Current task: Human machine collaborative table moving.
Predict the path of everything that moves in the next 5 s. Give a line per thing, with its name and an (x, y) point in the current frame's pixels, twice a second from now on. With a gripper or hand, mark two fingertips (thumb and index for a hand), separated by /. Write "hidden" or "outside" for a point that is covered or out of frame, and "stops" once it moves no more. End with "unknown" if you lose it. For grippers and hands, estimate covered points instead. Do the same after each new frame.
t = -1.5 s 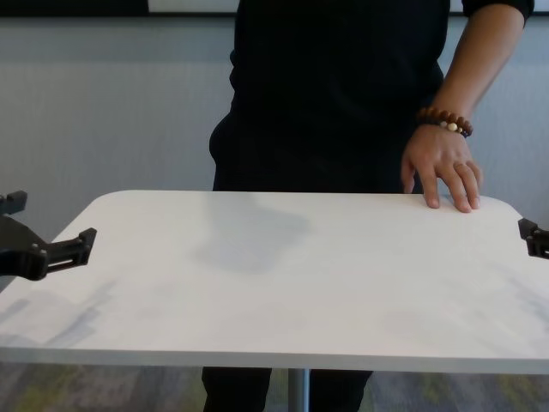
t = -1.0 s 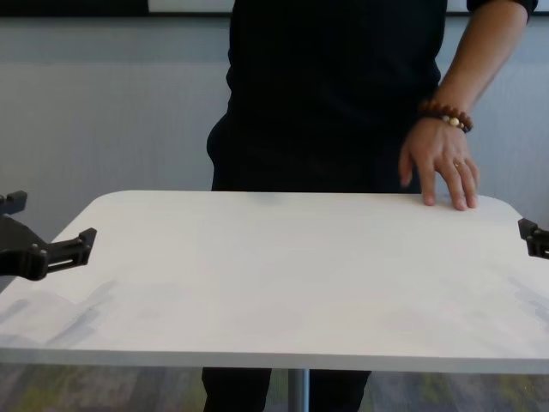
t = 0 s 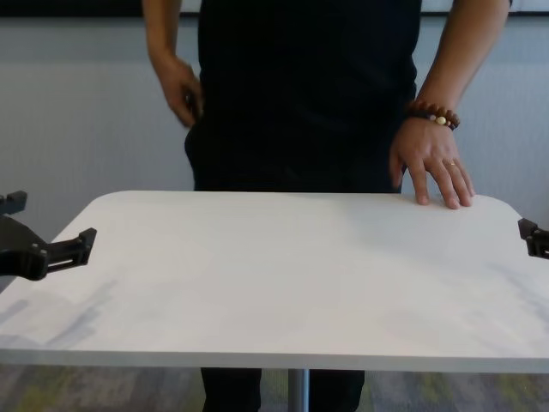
left gripper: (23, 196)/(93, 231) (13, 196)/(83, 230) (2, 196)/(72, 230) (0, 245)/(28, 283) (0, 336)/(30, 357) (31, 354)/(60, 390) (69, 352)/(94, 410) (112, 336)/(124, 410) (99, 318)/(121, 397) (86, 300)/(118, 381) (94, 294)/(127, 374)
right gripper: (547, 189)/(521, 221) (547, 198)/(528, 231) (547, 208)/(535, 242) outside outside outside (547, 336)/(546, 403) outside outside (534, 300)/(497, 374) (522, 298)/(488, 374)
hand on the left: (201, 114)/(191, 126) (157, 157)/(137, 169) (113, 201)/(84, 213) (101, 212)/(71, 223) (103, 212)/(76, 218) (104, 212)/(78, 216) (104, 212)/(79, 215) (103, 212)/(79, 215) (102, 212)/(78, 215) stops
hand on the right: (395, 185)/(423, 203) (392, 185)/(423, 203) (389, 184)/(422, 204) (433, 195)/(490, 206) (458, 206)/(520, 217) (461, 208)/(524, 220) (461, 208)/(524, 220) (461, 207)/(524, 220) (461, 206)/(523, 219) stops

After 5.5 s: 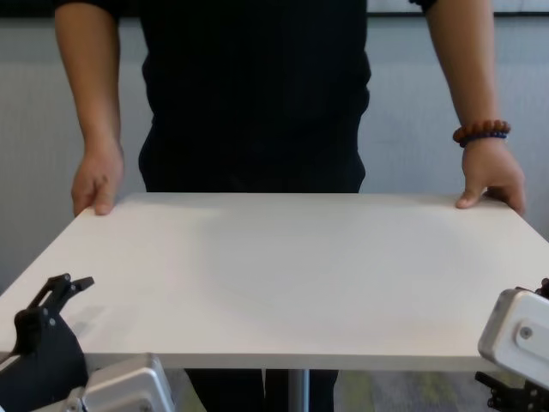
left gripper: (93, 280)/(125, 365) (91, 277)/(124, 362) (97, 286)/(123, 363) (102, 286)/(128, 366) (102, 284)/(128, 365) (102, 284)/(128, 365) (102, 284)/(128, 365) (102, 284)/(128, 365) (104, 288)/(127, 361) (108, 296)/(124, 351) (111, 303)/(122, 342)
right gripper: (516, 290)/(476, 375) (507, 290)/(470, 375) (510, 289)/(474, 374) (519, 292)/(479, 372) (517, 291)/(476, 372) (517, 291)/(475, 372) (516, 291)/(474, 372) (516, 291)/(474, 372) (513, 295)/(476, 368) (505, 306)/(481, 357) (498, 315)/(485, 349)
hand on the left: (102, 212)/(77, 215) (106, 210)/(81, 215) (108, 209)/(84, 214) (108, 209)/(84, 214) (107, 209)/(84, 214) (108, 210)/(84, 214) (107, 208)/(83, 213) (107, 205)/(86, 211) (109, 205)/(92, 208) (111, 204)/(96, 205) (114, 203)/(100, 203)
hand on the right: (460, 206)/(521, 214) (463, 208)/(522, 214) (464, 209)/(524, 215) (465, 208)/(527, 219) (465, 208)/(527, 219) (464, 208)/(527, 220) (475, 208)/(527, 219) (494, 209)/(527, 218) (497, 211)/(527, 217) (498, 210)/(527, 216) (507, 212)/(530, 218)

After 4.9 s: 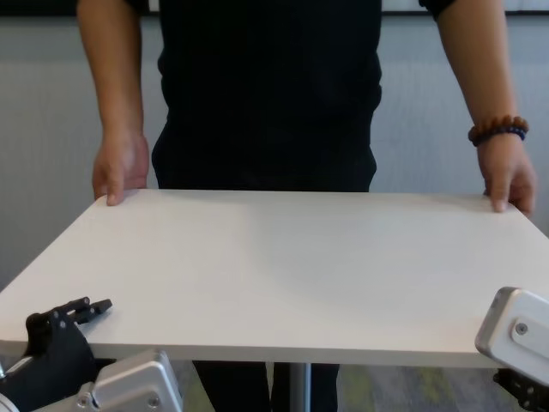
white pedestal table: (295, 277) (295, 277) (295, 277) (296, 276) (298, 270) (299, 249) (298, 242) (302, 233) (297, 223) (301, 219) (307, 215)
left gripper: (111, 303)/(122, 342) (112, 305)/(122, 342) (112, 306)/(122, 342) (113, 305)/(122, 341) (119, 302)/(126, 336) (118, 280)/(125, 314) (119, 271)/(126, 306) (124, 254)/(131, 288) (124, 238)/(132, 271) (134, 233)/(142, 264) (143, 226)/(150, 256)
right gripper: (498, 315)/(485, 349) (498, 315)/(485, 349) (498, 315)/(485, 349) (499, 313)/(486, 347) (504, 302)/(492, 336) (511, 279)/(500, 312) (511, 278)/(499, 312) (513, 260)/(502, 293) (509, 250)/(498, 281) (507, 240)/(497, 270) (503, 232)/(493, 261)
hand on the left: (113, 203)/(99, 203) (116, 201)/(107, 201) (108, 196)/(116, 201) (105, 195)/(116, 200) (109, 194)/(117, 199) (113, 179)/(112, 184) (121, 161)/(110, 168) (135, 159)/(120, 165) (132, 149)/(114, 155) (139, 149)/(119, 156) (149, 150)/(129, 155)
hand on the right: (499, 209)/(527, 215) (527, 218)/(541, 229) (522, 220)/(539, 229) (519, 217)/(540, 226) (528, 212)/(544, 218) (540, 193)/(547, 196) (540, 186)/(547, 190) (543, 182)/(547, 186) (523, 179)/(529, 182) (517, 172)/(524, 179) (521, 170)/(528, 177)

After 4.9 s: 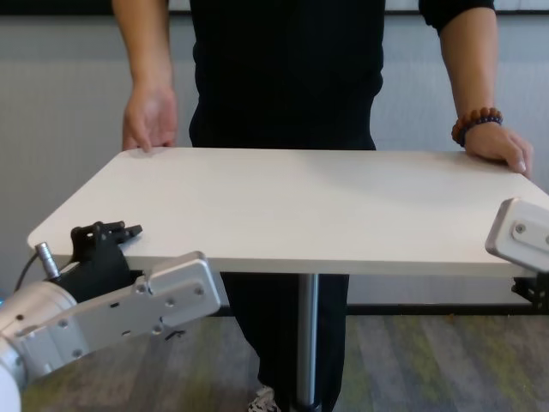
white pedestal table: (306, 216) (311, 208) (311, 202) (309, 199) (308, 196) (307, 197) (306, 199) (305, 201) stops
left gripper: (141, 228)/(148, 258) (152, 216)/(159, 245) (157, 209)/(164, 236) (158, 208)/(165, 235) (160, 209)/(166, 234) (160, 210)/(166, 235) (160, 211)/(166, 236) (161, 213)/(167, 238) (165, 222)/(171, 247) stops
right gripper: (504, 234)/(493, 264) (500, 221)/(491, 249) (490, 212)/(482, 239) (480, 205)/(473, 232) (472, 199)/(465, 225) (467, 199)/(461, 226) (464, 202)/(457, 228) (461, 205)/(455, 231) (460, 212)/(454, 238) stops
hand on the left: (148, 150)/(127, 156) (155, 148)/(135, 152) (158, 144)/(137, 148) (154, 146)/(133, 149) (153, 147)/(132, 149) (152, 148)/(131, 150) (151, 150)/(130, 152) stops
hand on the right: (521, 171)/(528, 178) (520, 166)/(528, 173) (515, 161)/(523, 168) (506, 156)/(513, 162) (499, 151)/(507, 156) (496, 151)/(503, 157) (492, 154)/(500, 160) stops

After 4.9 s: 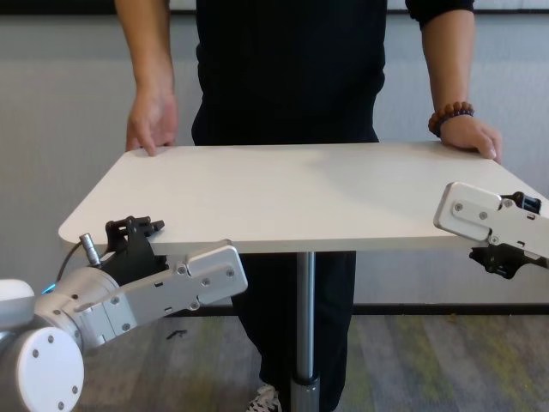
left gripper: (164, 224)/(170, 248) (164, 224)/(170, 248) (164, 224)/(170, 248) (163, 223)/(171, 251) (162, 217)/(173, 256) (160, 211)/(175, 262) (159, 205)/(178, 268) (158, 220)/(179, 283) (132, 243)/(156, 336) (103, 235)/(160, 291) (76, 244)/(146, 298)
right gripper: (459, 210)/(453, 236) (459, 211)/(453, 237) (459, 211)/(453, 237) (464, 206)/(454, 242) (470, 200)/(454, 248) (475, 195)/(455, 253) (481, 189)/(456, 257) (487, 208)/(461, 276) (494, 210)/(462, 280) (478, 204)/(428, 262) (446, 207)/(389, 270)
hand on the left: (152, 154)/(130, 155) (153, 153)/(130, 155) (154, 152)/(130, 155) (155, 152)/(131, 155) (157, 155)/(133, 158) (159, 158)/(135, 160) (160, 161)/(137, 163) (166, 161)/(142, 163) (165, 162)/(141, 163) stops
hand on the right: (492, 157)/(499, 163) (492, 157)/(500, 163) (492, 157)/(500, 163) (493, 159)/(501, 165) (491, 162)/(499, 168) (489, 165)/(498, 172) (486, 168)/(496, 175) (490, 171)/(498, 177) (490, 172)/(498, 179) (486, 172)/(504, 182) (450, 168)/(485, 176)

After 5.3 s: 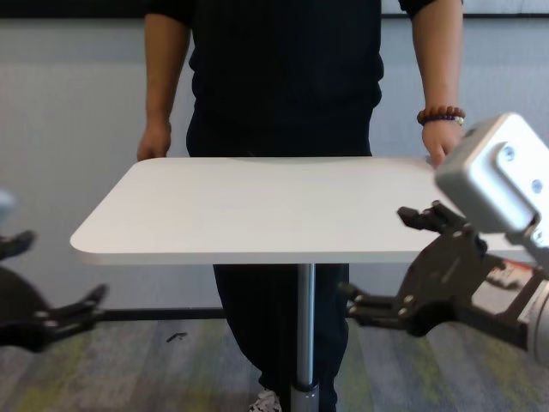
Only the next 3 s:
left gripper: (33, 235)/(106, 288) (0, 210)/(71, 256) (0, 171)/(73, 218) (0, 132)/(74, 181) (0, 133)/(66, 182) stops
right gripper: (399, 212)/(340, 288) (387, 185)/(330, 258) (387, 140)/(330, 220) (388, 96)/(329, 181) (389, 87)/(329, 172) stops
hand on the left: (160, 161)/(142, 165) (139, 167)/(121, 176) (144, 167)/(122, 174) (148, 166)/(122, 173) stops
hand on the right: (438, 166)/(463, 171) (409, 162)/(442, 168) outside outside outside outside outside

